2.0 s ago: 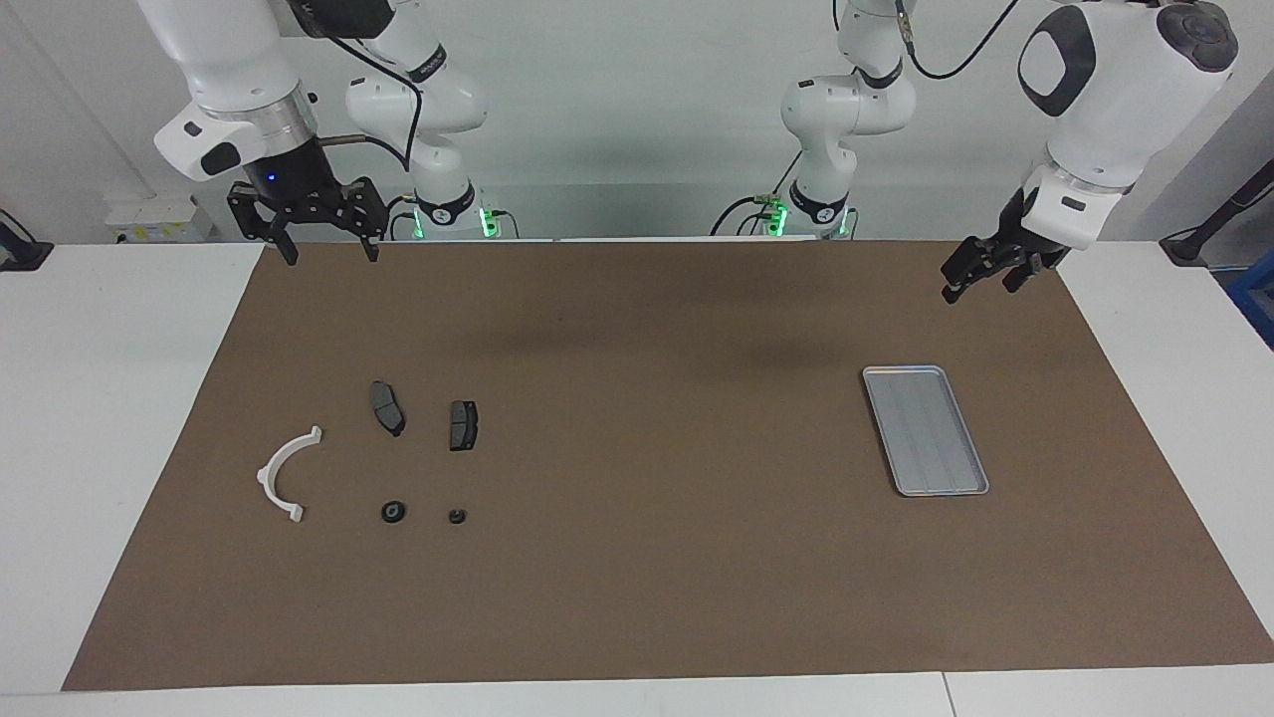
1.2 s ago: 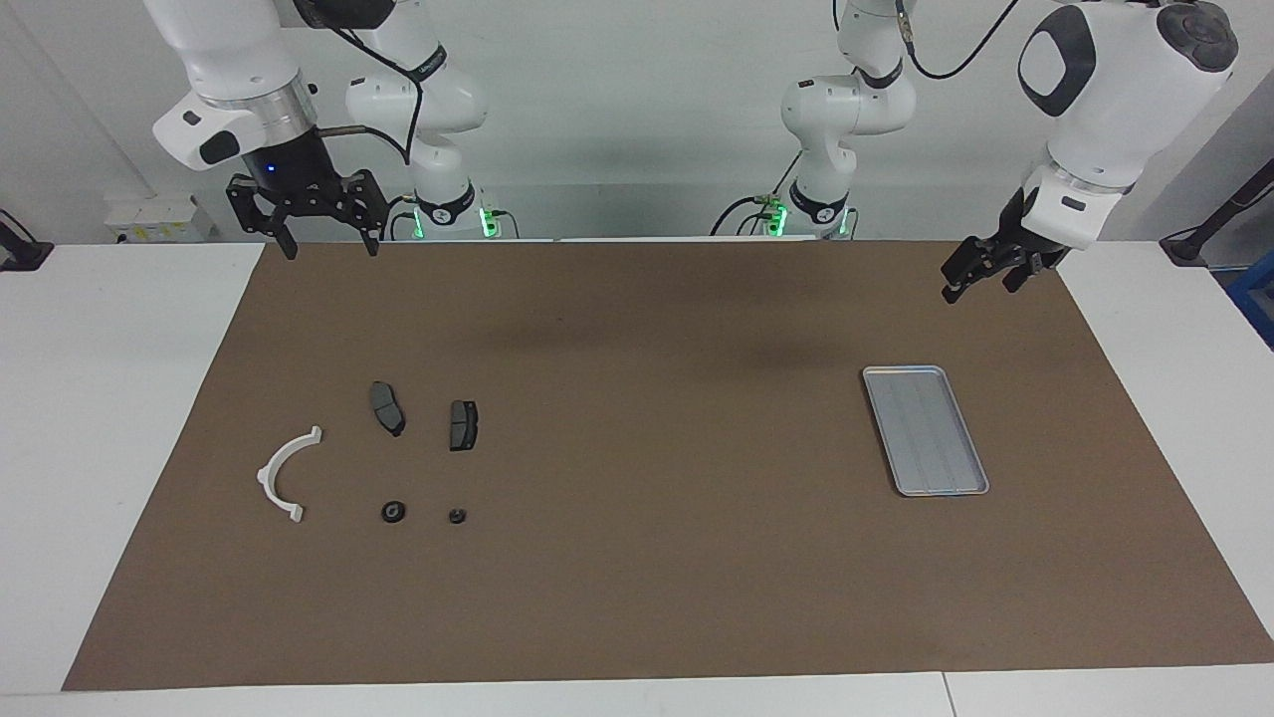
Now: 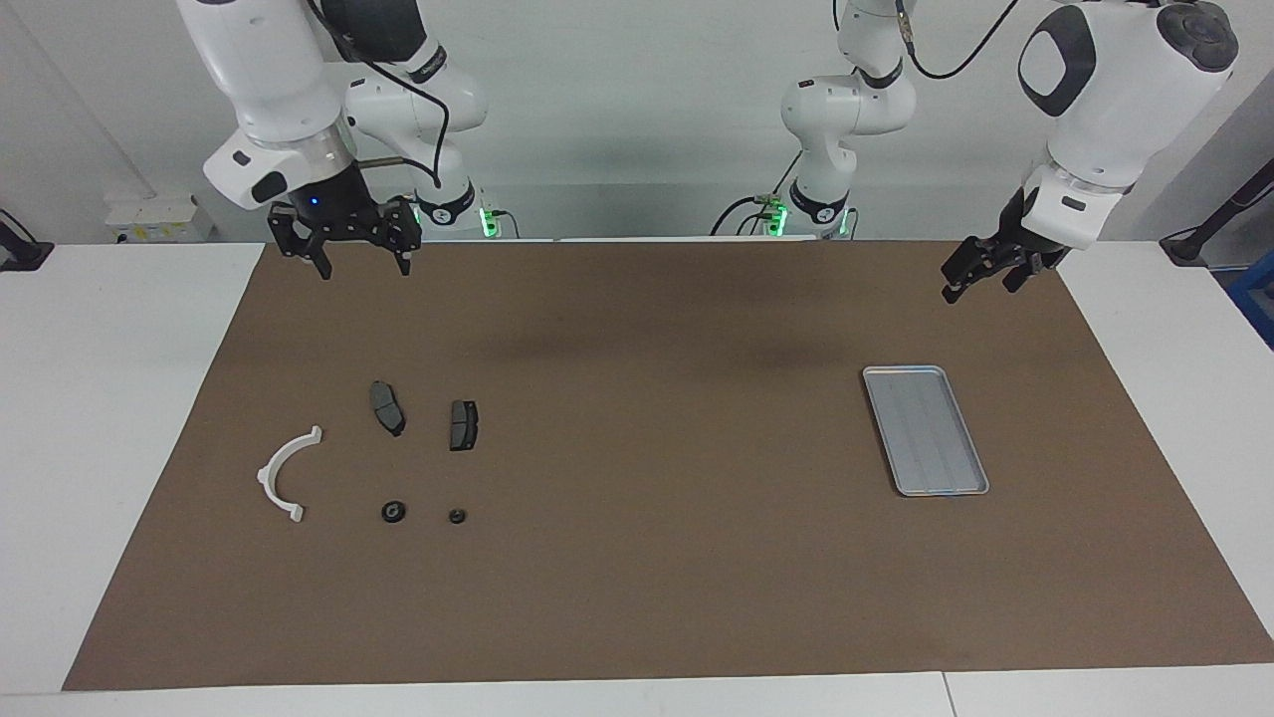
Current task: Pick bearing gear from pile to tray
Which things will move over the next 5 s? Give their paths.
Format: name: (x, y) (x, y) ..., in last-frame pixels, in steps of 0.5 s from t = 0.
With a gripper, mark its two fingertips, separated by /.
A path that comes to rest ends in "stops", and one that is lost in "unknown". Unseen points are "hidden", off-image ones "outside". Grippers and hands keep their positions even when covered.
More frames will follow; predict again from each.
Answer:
small black bearing gear: (458, 516) (458, 516) (458, 516) (458, 516) (458, 516) (458, 516) (458, 516) (456, 516) (451, 478) (519, 376) (628, 357)
robot's right gripper: (354, 303)/(425, 301) (417, 418)/(478, 422) (428, 472)/(485, 479) (427, 496)/(484, 503) (426, 506)/(478, 514) (430, 511)/(474, 520) (445, 516)/(467, 521) (444, 519)/(458, 522) (428, 485)/(443, 489) (499, 365)/(515, 369) (647, 330)/(661, 336)

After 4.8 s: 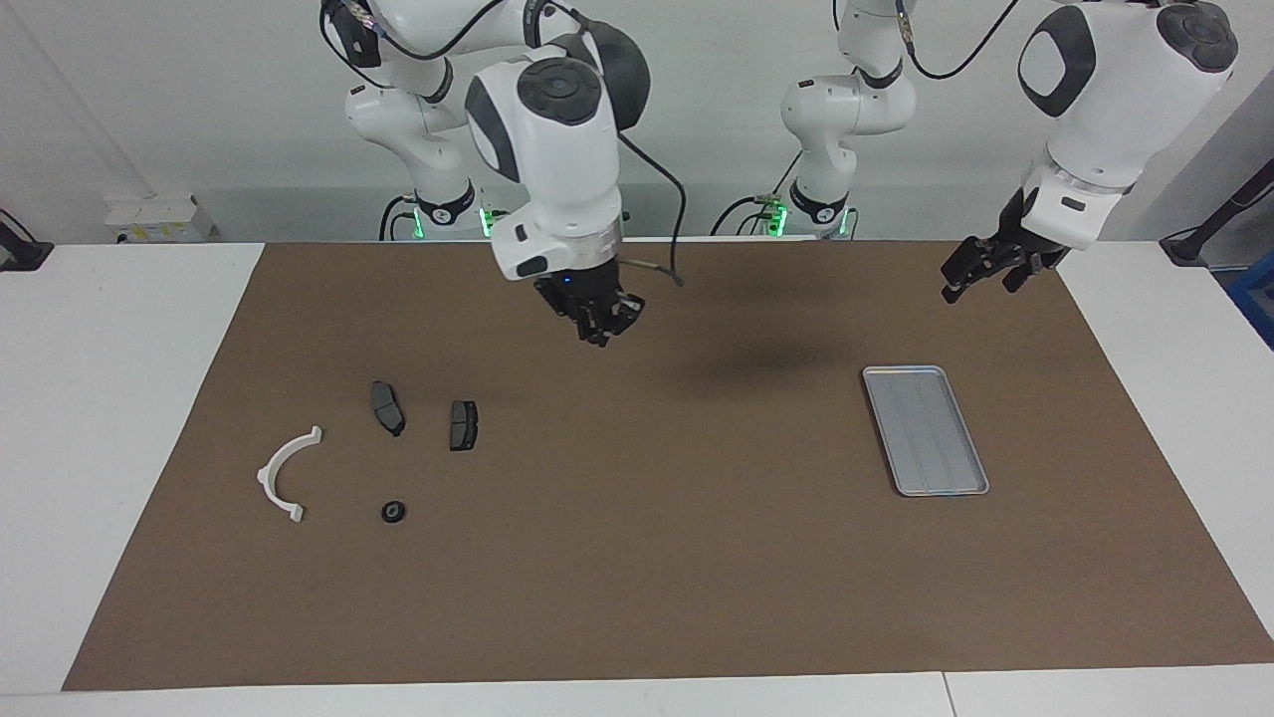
small black bearing gear: (599, 339) (662, 379) (703, 415) stops
robot's left gripper: (953, 298)/(1009, 286) (953, 298)/(1009, 286) (953, 298)/(1009, 286) (953, 298)/(1009, 286) (953, 298)/(1009, 286) (952, 298)/(1008, 286) (929, 302)/(985, 290) (763, 383)/(816, 367) (692, 433)/(737, 410) (677, 426)/(717, 407) (681, 428)/(717, 410)
robot's right gripper: (589, 336)/(604, 341) (676, 361)/(689, 367) (692, 414)/(704, 421) (692, 421)/(703, 427) (678, 418)/(704, 434) (618, 394)/(670, 424) (413, 413)/(484, 419) (327, 457)/(396, 457) (339, 486)/(402, 487) (354, 510)/(414, 510) (359, 517)/(418, 517)

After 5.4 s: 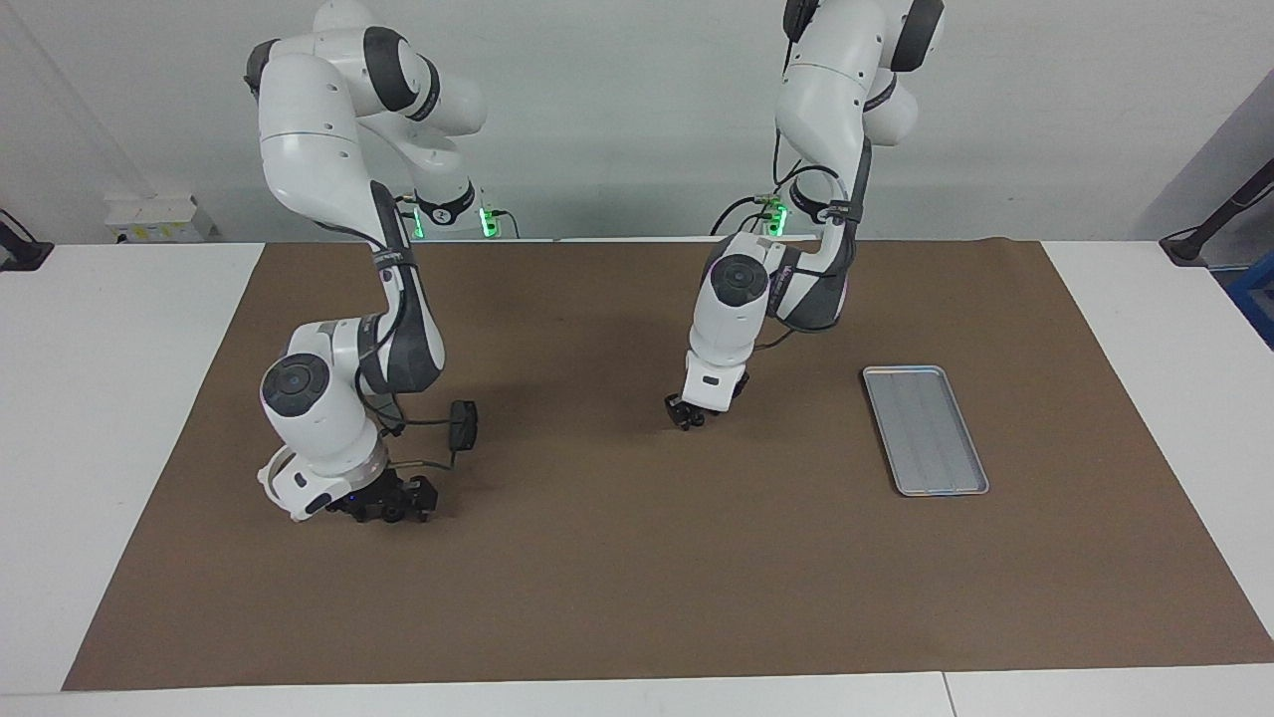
small black bearing gear: (697, 420) (716, 416) (824, 394) (902, 394) stops
large black bearing gear: (394, 512) (394, 512) (390, 514) (382, 477) (416, 386) (558, 310) (655, 341) (679, 385) (683, 410) stops
robot's left gripper: (685, 429)/(715, 415) (702, 423)/(713, 417) (828, 395)/(841, 390) (909, 401)/(922, 400) (904, 395)/(917, 394) (907, 394)/(919, 394) (905, 394)/(919, 394) (904, 392)/(954, 390) (893, 396)/(946, 391) (837, 398)/(888, 388) (790, 401)/(840, 389)
robot's right gripper: (363, 518)/(421, 518) (370, 520)/(411, 520) (378, 520)/(399, 520) (371, 498)/(392, 498) (387, 382)/(412, 382) (549, 309)/(572, 315) (655, 344)/(675, 352) (676, 398)/(692, 408) (672, 412)/(688, 422) (666, 413)/(691, 427) (630, 413)/(677, 441)

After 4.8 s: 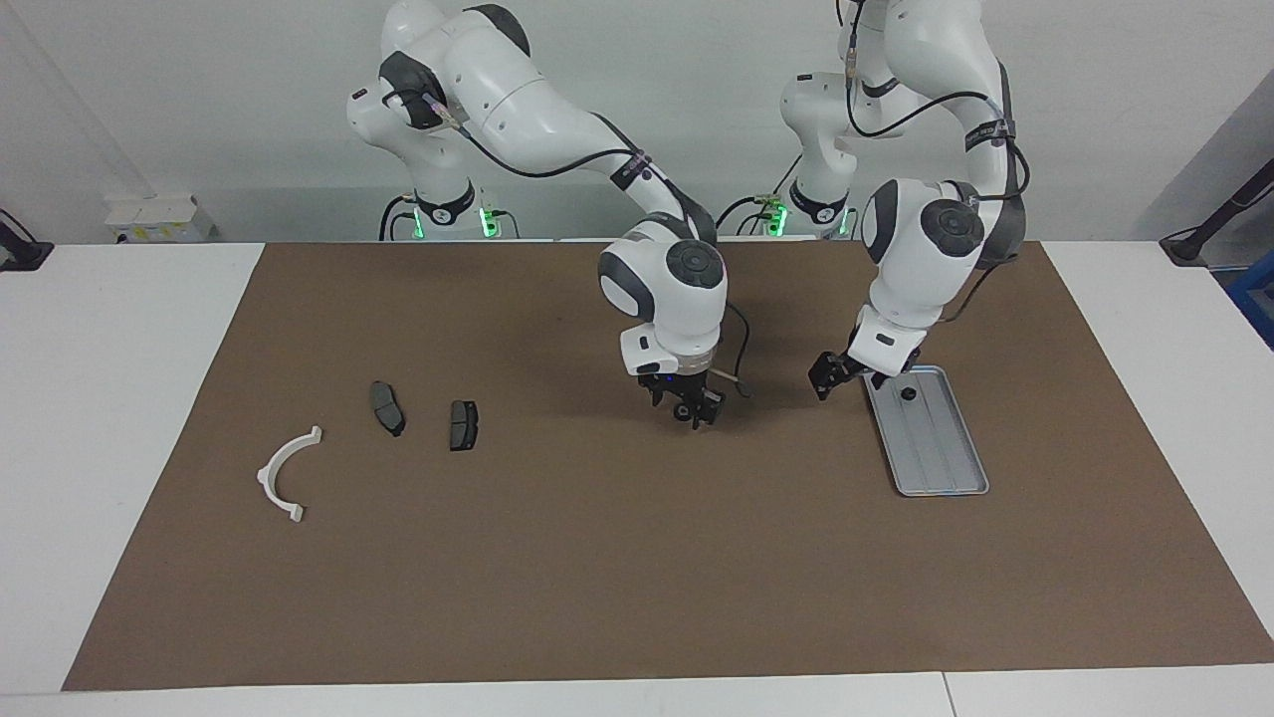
large black bearing gear: (683, 412) (683, 412) (683, 412) (683, 412) (683, 412) (679, 412) (803, 429) (890, 437) (918, 440) stops
robot's left gripper: (810, 399)/(860, 387) (745, 413)/(793, 397) (668, 430)/(710, 411) (667, 428)/(705, 411) (664, 424)/(698, 409) (676, 421)/(693, 413) (791, 436)/(809, 428) (911, 445)/(930, 440) stops
robot's right gripper: (648, 401)/(693, 429) (573, 432)/(625, 458) (498, 444)/(557, 460) (392, 437)/(459, 436) (308, 360)/(382, 354) (280, 279)/(357, 274) (283, 252)/(357, 247) (283, 254)/(358, 250) stops

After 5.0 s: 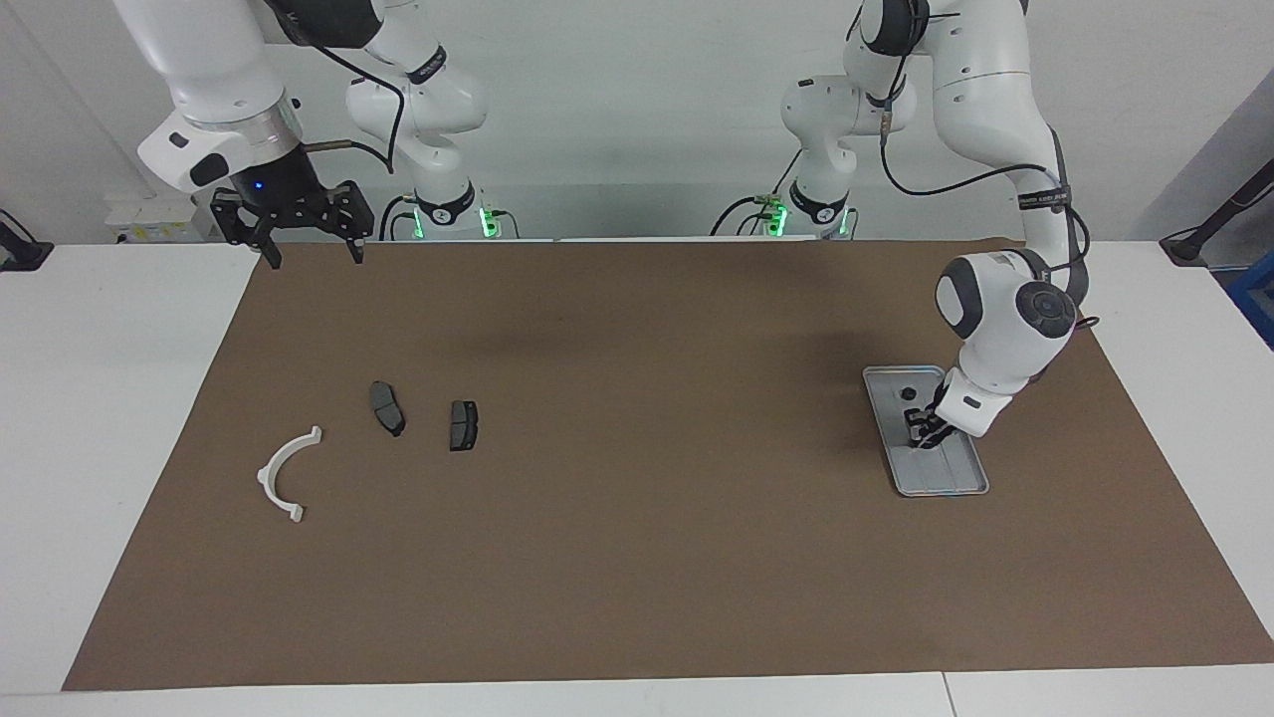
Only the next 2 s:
robot's left gripper: (920, 443)/(939, 440) (917, 435)/(959, 429) (946, 340)/(1003, 333) (951, 311)/(1009, 305) (953, 312)/(1013, 305)

